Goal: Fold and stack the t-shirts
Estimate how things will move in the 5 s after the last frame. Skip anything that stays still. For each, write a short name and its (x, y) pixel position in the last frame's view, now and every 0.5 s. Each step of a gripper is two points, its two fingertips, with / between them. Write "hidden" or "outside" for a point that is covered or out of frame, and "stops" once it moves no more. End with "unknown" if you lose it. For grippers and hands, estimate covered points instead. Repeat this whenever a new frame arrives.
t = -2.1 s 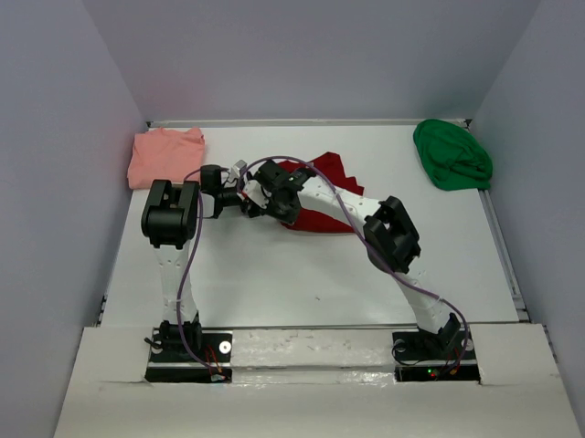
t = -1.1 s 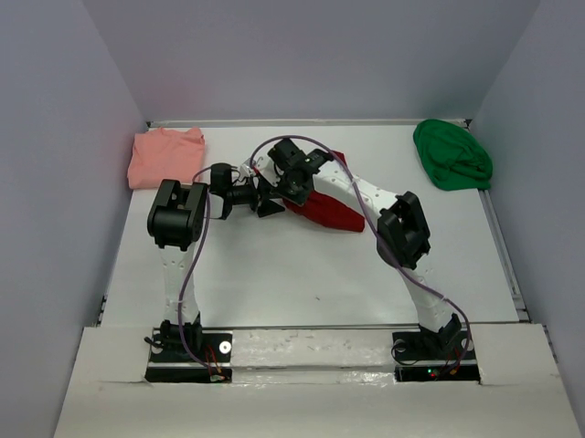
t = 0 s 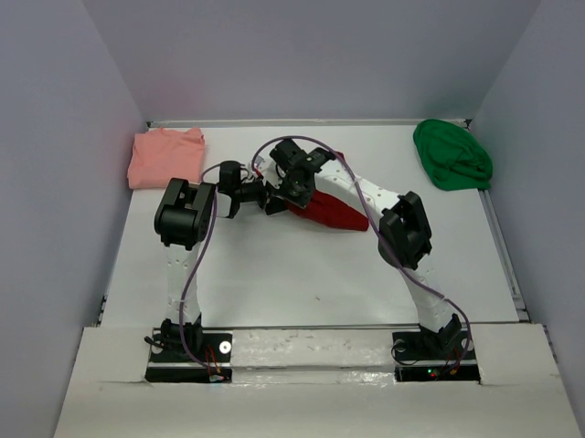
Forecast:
dark red t-shirt: (324, 193) (324, 193) (325, 193) (326, 193) (320, 191) (297, 185) (268, 183) (246, 180) (240, 177) (235, 174) (234, 173)
robot's left gripper: (292, 206)/(297, 193) (292, 203)/(295, 197) (294, 203)/(295, 201) (294, 202)/(295, 201) (290, 194)/(291, 193) (260, 189)/(261, 189) (233, 189)/(234, 188) (212, 178)/(214, 178) (204, 172)/(207, 172) (213, 156)/(215, 156) (209, 157)/(211, 158)
robot's right gripper: (300, 203)/(300, 203) (302, 204)/(302, 204) (301, 207)/(301, 207) (294, 222)/(304, 196) (343, 160)/(365, 136) (371, 195)/(390, 173) (372, 194)/(392, 172) (371, 209)/(391, 188) (371, 219)/(390, 199) (369, 219)/(389, 199) (369, 224)/(388, 203)

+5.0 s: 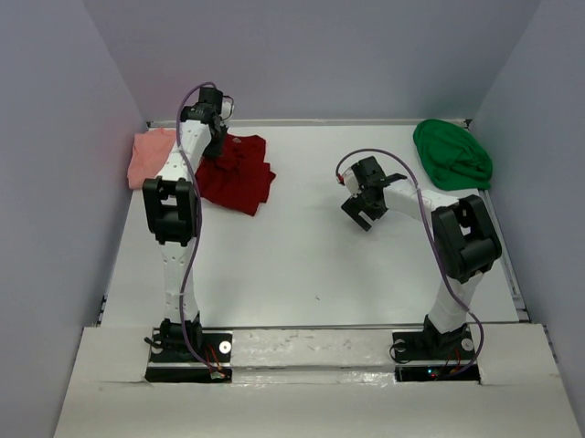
dark red t-shirt: (234, 173) (219, 170) (200, 164) (184, 160) (177, 158) (169, 156) (170, 160) stops
robot's left gripper: (209, 157)/(211, 158) (193, 154)/(196, 155) (176, 144)/(178, 145) (161, 136)/(164, 136) (154, 134)/(156, 134) (136, 131)/(138, 132) (141, 145)/(143, 145) (138, 145)/(140, 146) (135, 153)/(138, 153) (118, 156)/(134, 159) (90, 110)/(114, 113)

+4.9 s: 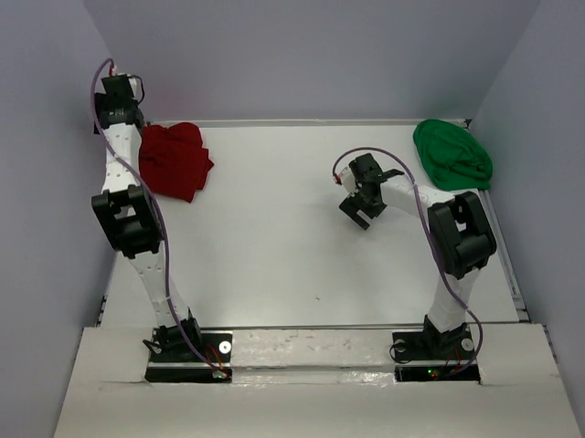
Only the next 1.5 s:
robot's left gripper: (99, 130)/(120, 133) (140, 129)/(165, 134) (186, 194)/(209, 202) (194, 209)/(218, 222)
robot's right gripper: (364, 225)/(382, 204) (375, 217)/(397, 198) (419, 210)/(450, 203) (438, 215)/(470, 214)

